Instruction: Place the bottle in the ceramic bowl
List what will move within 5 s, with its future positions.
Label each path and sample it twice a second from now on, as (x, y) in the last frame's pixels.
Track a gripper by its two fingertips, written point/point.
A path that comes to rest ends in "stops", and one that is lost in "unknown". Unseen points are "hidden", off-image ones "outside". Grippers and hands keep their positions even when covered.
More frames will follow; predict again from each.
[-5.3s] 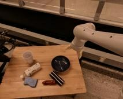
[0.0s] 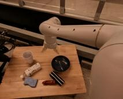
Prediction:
robot's right gripper: (44, 53)/(58, 54) (41, 54)/(55, 55) (36, 55)/(51, 55) (32, 57)/(48, 56) (29, 60)/(44, 59) (27, 60)/(43, 59) (26, 61)/(42, 60) (26, 61)/(41, 61) (27, 62)/(42, 64) (28, 64)/(42, 66) (31, 65)/(43, 67)

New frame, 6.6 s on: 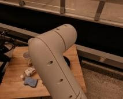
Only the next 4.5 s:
white labeled plastic bottle: (31, 71) (31, 71) (32, 72) (34, 74) (31, 76) (28, 76) stops
blue sponge: (31, 82) (31, 82) (32, 83) (36, 86) (37, 87) stops
robot's right gripper: (30, 65)/(43, 68) (31, 68)/(43, 71) (33, 69)/(41, 71) (36, 70)/(38, 70) (35, 69)/(39, 70) (28, 65)/(41, 66) (22, 74)/(35, 70) (18, 77)/(35, 72) (18, 79)/(34, 72) (18, 77)/(34, 70)

